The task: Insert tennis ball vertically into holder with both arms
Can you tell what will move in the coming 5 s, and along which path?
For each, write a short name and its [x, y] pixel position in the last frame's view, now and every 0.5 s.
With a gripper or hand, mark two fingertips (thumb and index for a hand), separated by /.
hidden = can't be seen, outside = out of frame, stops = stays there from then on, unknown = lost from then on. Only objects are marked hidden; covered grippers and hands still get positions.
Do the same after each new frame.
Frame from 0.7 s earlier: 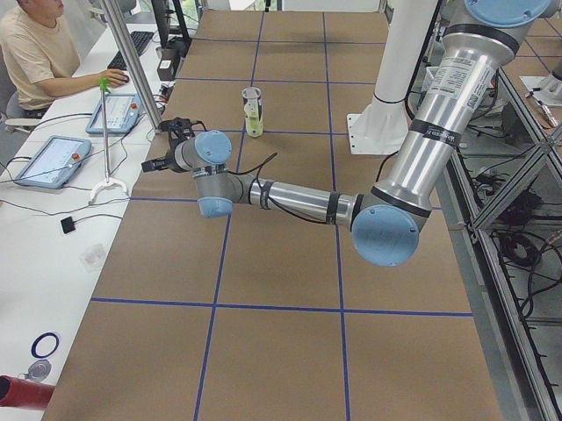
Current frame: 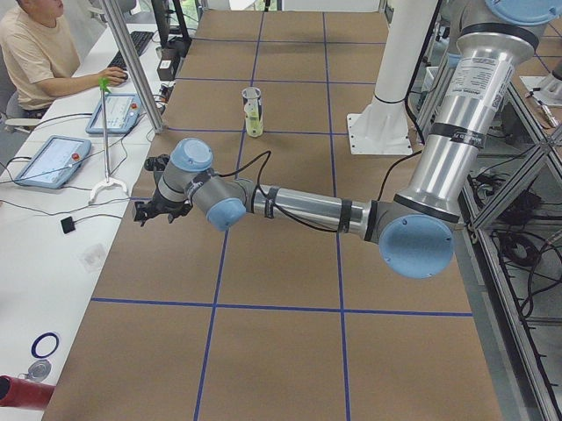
human hand: [121, 72]/[128, 76] [121, 72]/[129, 76] [121, 72]/[129, 76] [122, 72]/[130, 77] [120, 72]/[127, 74] [117, 70]/[123, 69] [114, 68]/[119, 64] [107, 73]/[112, 72] [100, 79]/[106, 82] [96, 81]/[102, 86] [95, 79]/[101, 84]
robot's left gripper: [140, 223]/[170, 220] [147, 241]/[179, 242] [143, 263]/[177, 260] [159, 285]/[184, 264] [202, 311]/[216, 282] [235, 309]/[241, 277] [259, 297]/[261, 266] [260, 303]/[261, 271] [259, 308]/[260, 276] [261, 311]/[263, 280] [265, 318]/[265, 286]

